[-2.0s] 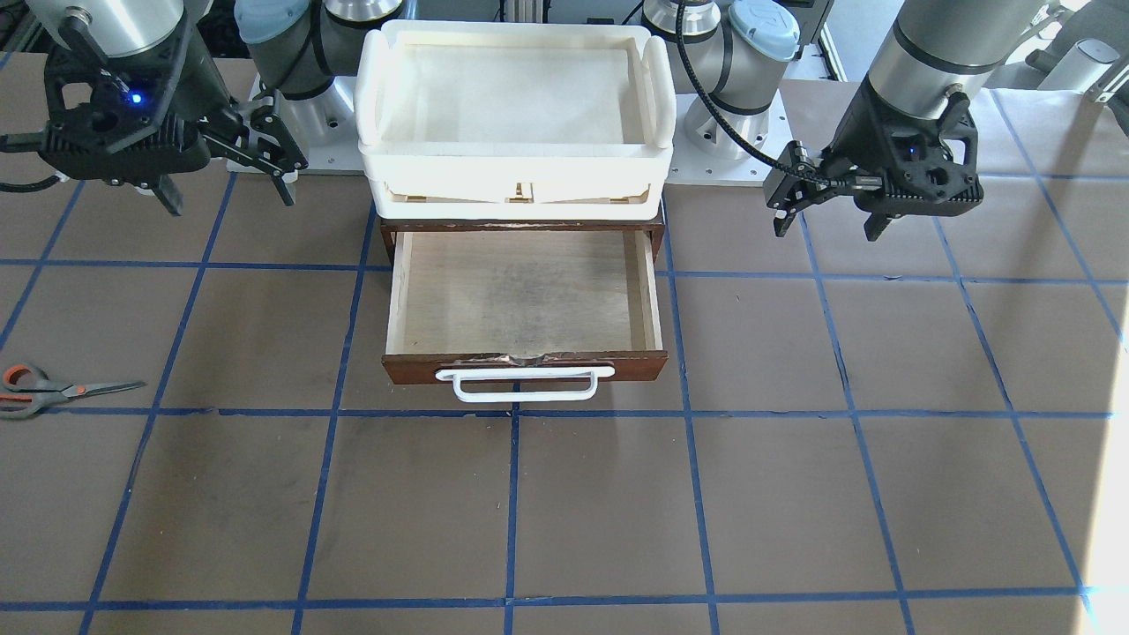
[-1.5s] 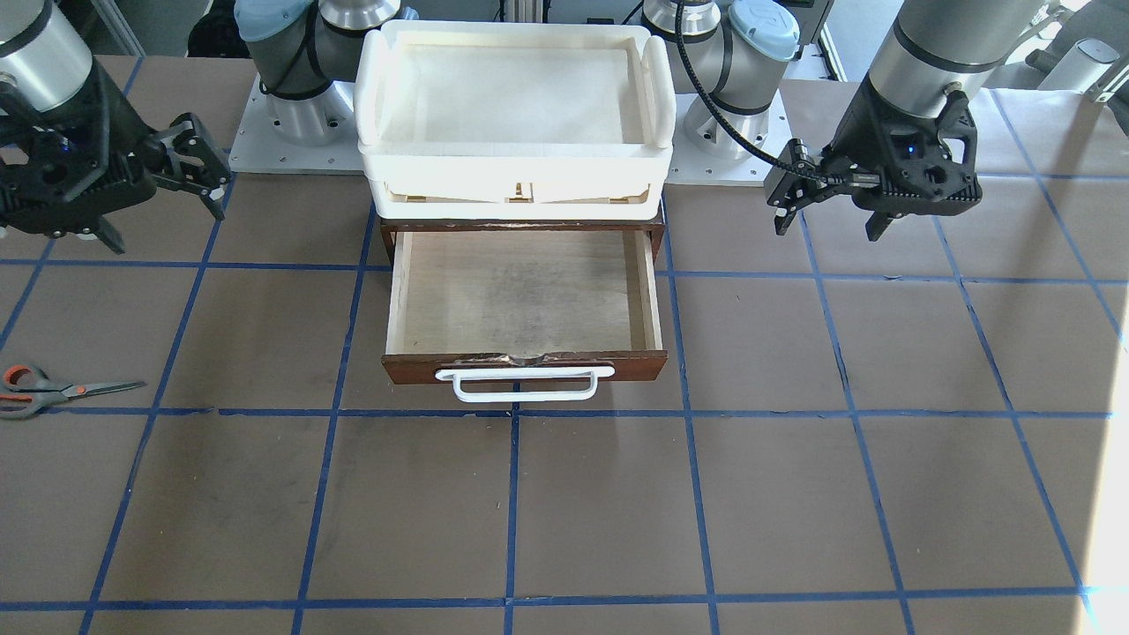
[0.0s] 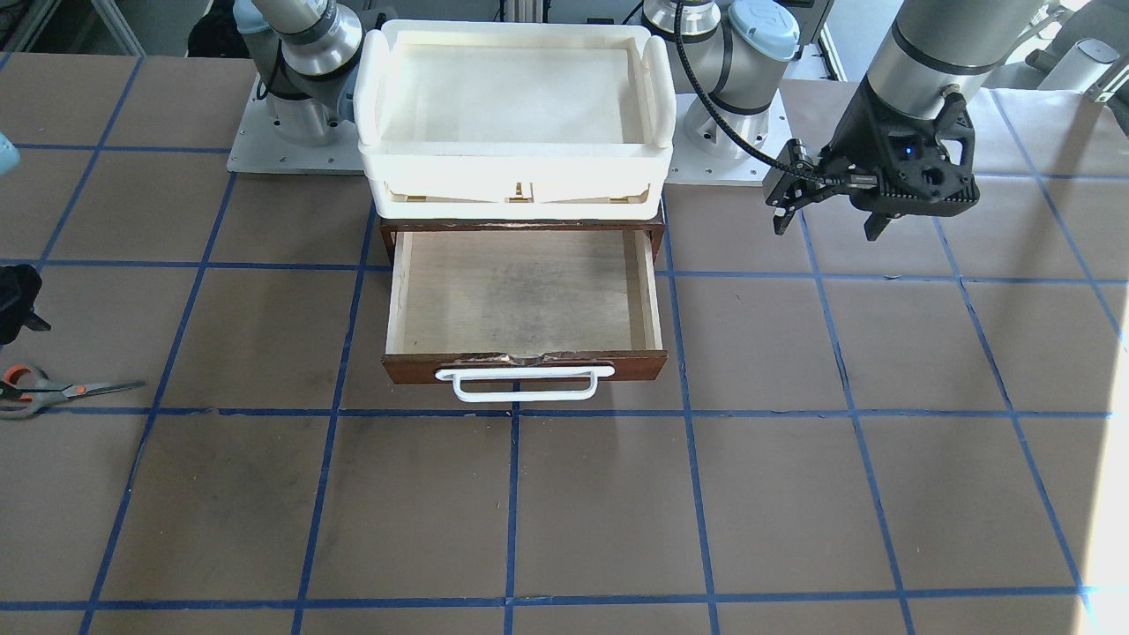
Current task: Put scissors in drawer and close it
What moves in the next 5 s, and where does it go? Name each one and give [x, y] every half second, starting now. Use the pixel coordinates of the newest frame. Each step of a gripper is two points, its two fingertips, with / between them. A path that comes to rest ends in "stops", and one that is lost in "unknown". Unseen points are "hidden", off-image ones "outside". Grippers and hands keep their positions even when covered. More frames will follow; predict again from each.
orange-handled scissors: [51, 390] [51, 390] [51, 390] [51, 390] [49, 390] [34, 393] [20, 396] [5, 398] [122, 374] [292, 332] [416, 304]
robot's right gripper: [43, 332]/[13, 393] [68, 351]/[49, 408] [67, 363]/[51, 419] [67, 374]/[56, 415] [64, 385]/[58, 407] [49, 389]/[42, 410] outside outside [104, 372]/[92, 398] [292, 325]/[286, 350] [442, 292]/[440, 315]

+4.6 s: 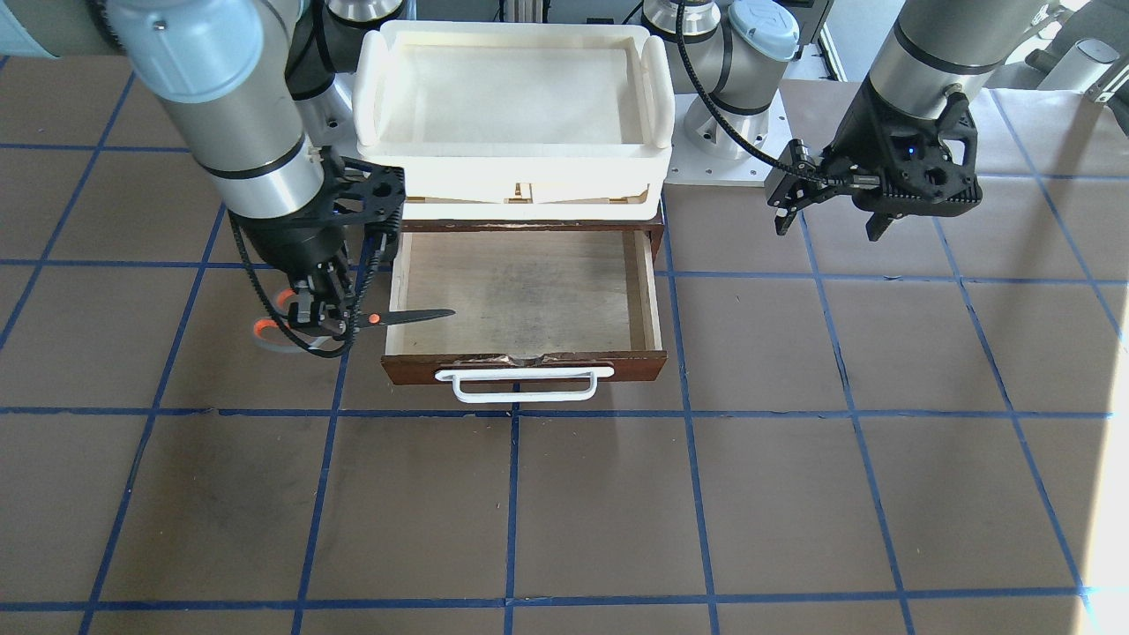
orange-handled scissors: [344, 319] [446, 298] [496, 302] [507, 307] [510, 311] [513, 315] stops
robot's right gripper: [349, 312]/[344, 337] [461, 289]/[459, 312] [508, 295]/[507, 317] [527, 299]/[527, 320] [527, 304]/[526, 325] [525, 306]/[524, 327] [527, 311]/[526, 332] [526, 311]/[526, 332] [528, 313]/[527, 335] [533, 289]/[529, 347] [533, 267]/[525, 329]

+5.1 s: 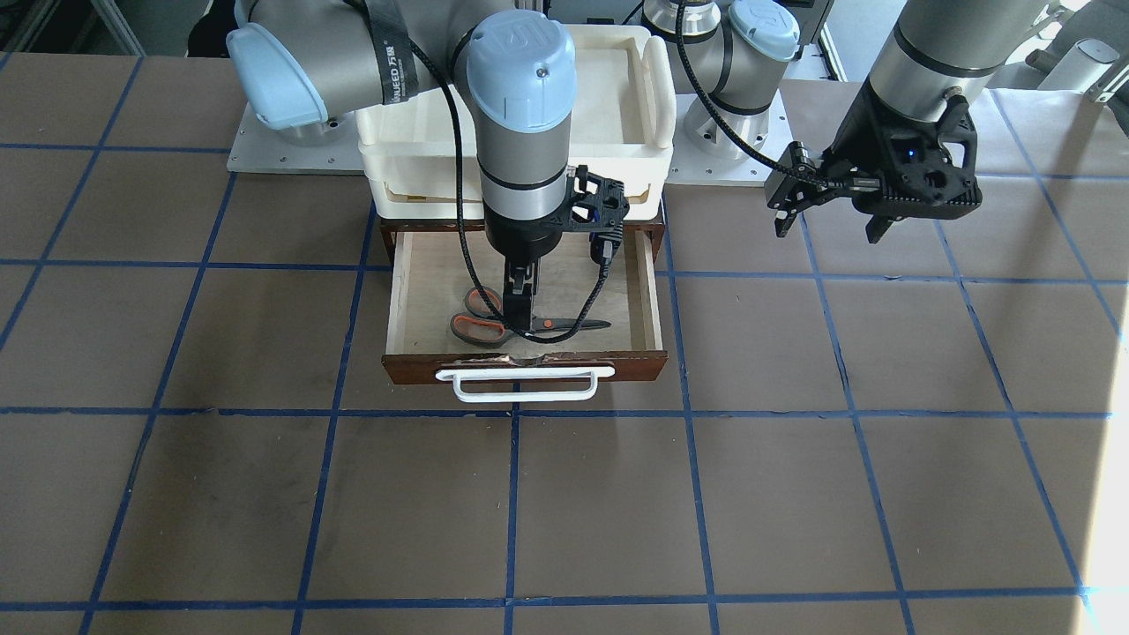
orange-handled scissors: [515, 321] [515, 321] [515, 321] [515, 321] [515, 321] [515, 321] [515, 321] [515, 321] [515, 320] [515, 309] [515, 297]
robot's left gripper: [865, 237]/[782, 232] [865, 238]/[782, 233] [857, 252]/[776, 248] [863, 289]/[781, 285] [836, 331]/[751, 328] [737, 394]/[653, 396] [665, 435]/[587, 438] [616, 436]/[542, 439] [605, 411]/[535, 415] [601, 387]/[531, 391] [598, 366]/[528, 372]
robot's right gripper: [529, 264]/[521, 326] [484, 263]/[453, 326] [441, 255]/[373, 305] [351, 237]/[258, 266] [338, 230]/[239, 241] [315, 226]/[214, 231] [316, 227]/[216, 231] stops

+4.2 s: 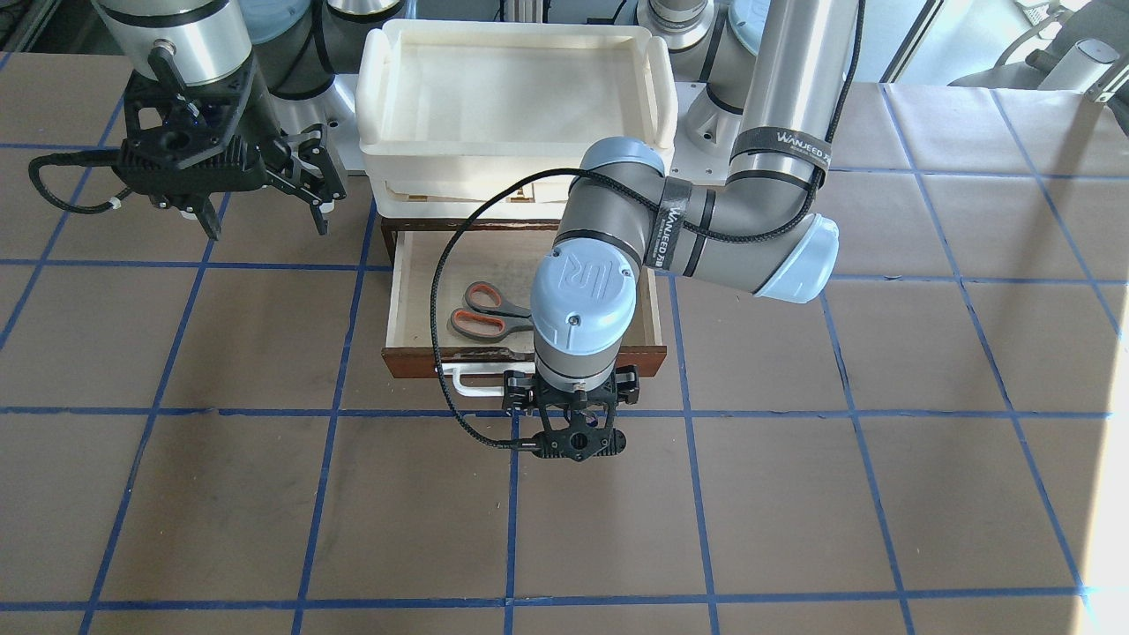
orange-handled scissors: [515, 316] [515, 304] [515, 291] [515, 286] [515, 284] [515, 280] hidden hidden hidden hidden hidden
wooden drawer with white handle: [524, 305] [523, 296] [523, 286] [522, 282] [522, 280] [522, 274] [522, 266] [522, 257] [522, 252] stops
robot's left gripper: [604, 403]/[534, 407] [599, 376]/[528, 382] [599, 361]/[529, 367] [599, 364]/[529, 372] [599, 360]/[530, 369] [601, 344]/[533, 355] [602, 326]/[535, 337] [595, 304]/[530, 316] [595, 291]/[531, 302] [597, 282]/[533, 293] [595, 276]/[531, 287]

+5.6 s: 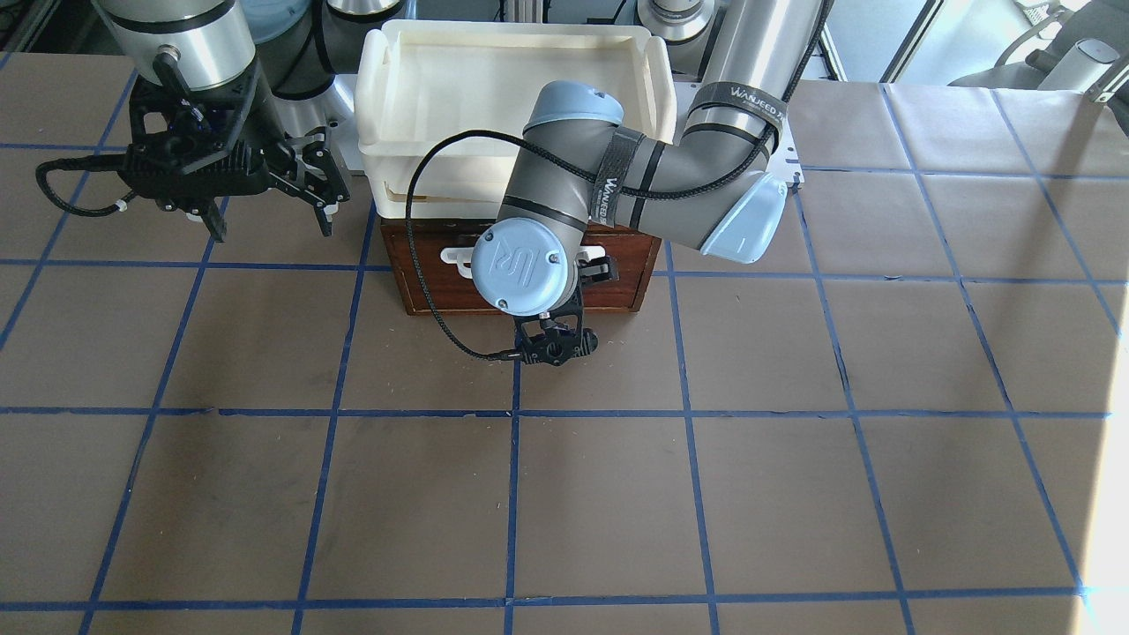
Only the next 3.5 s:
robot's left gripper: [594, 274]/[531, 285] [593, 285]/[528, 297] [647, 355]/[573, 364] [784, 354]/[702, 365] [891, 317]/[805, 332] [872, 262]/[787, 268] [849, 232]/[768, 235] [855, 229]/[775, 234]

